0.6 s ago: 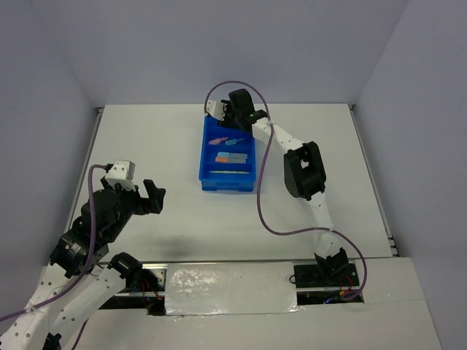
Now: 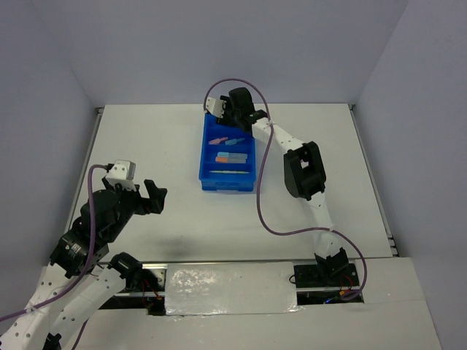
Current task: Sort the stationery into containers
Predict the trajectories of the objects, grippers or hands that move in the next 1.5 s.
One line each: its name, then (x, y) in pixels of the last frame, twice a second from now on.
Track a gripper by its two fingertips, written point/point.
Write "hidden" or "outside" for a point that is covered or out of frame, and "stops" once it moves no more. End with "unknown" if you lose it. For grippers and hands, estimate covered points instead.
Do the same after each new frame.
robot's left gripper: (140, 185)/(166, 189) (137, 185)/(163, 187) (97, 187)/(124, 175) (78, 196)/(107, 181)
robot's right gripper: (230, 118)/(233, 105) (226, 120)/(234, 100) (295, 108)/(326, 106) (313, 175)/(341, 174)

